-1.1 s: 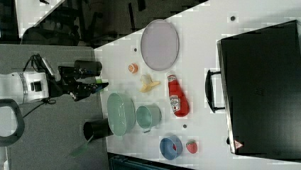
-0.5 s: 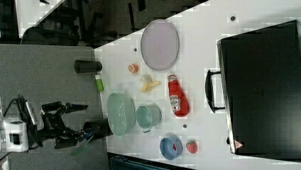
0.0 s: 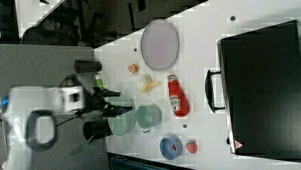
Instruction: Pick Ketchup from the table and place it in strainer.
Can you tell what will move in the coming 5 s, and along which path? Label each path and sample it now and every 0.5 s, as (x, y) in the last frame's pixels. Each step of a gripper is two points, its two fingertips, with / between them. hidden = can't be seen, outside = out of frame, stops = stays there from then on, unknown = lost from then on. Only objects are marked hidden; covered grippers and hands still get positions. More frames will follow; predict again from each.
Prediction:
red ketchup bottle: (178, 97) (178, 97) (178, 97) (178, 97) (177, 95) (161, 97) (137, 100) (119, 103) (108, 106) (98, 109) (107, 111)
black robot gripper: (120, 94)/(132, 108) (140, 92)/(149, 102) (159, 90)/(166, 95) (172, 91)/(178, 93) (179, 96)/(185, 98) (166, 101)/(171, 103) (143, 105)/(148, 107) (125, 108)/(130, 110) (115, 111)/(119, 112) (104, 113)/(108, 114) (104, 112)/(110, 114)

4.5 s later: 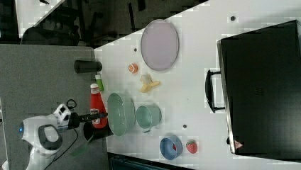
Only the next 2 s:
red ketchup bottle: (98, 108) (106, 110) (115, 112) (123, 115) (124, 115)
black robot gripper: (104, 113)/(108, 114) (104, 112)/(110, 114) (104, 112)/(111, 115) (104, 112)/(113, 115) (78, 101)/(89, 108)

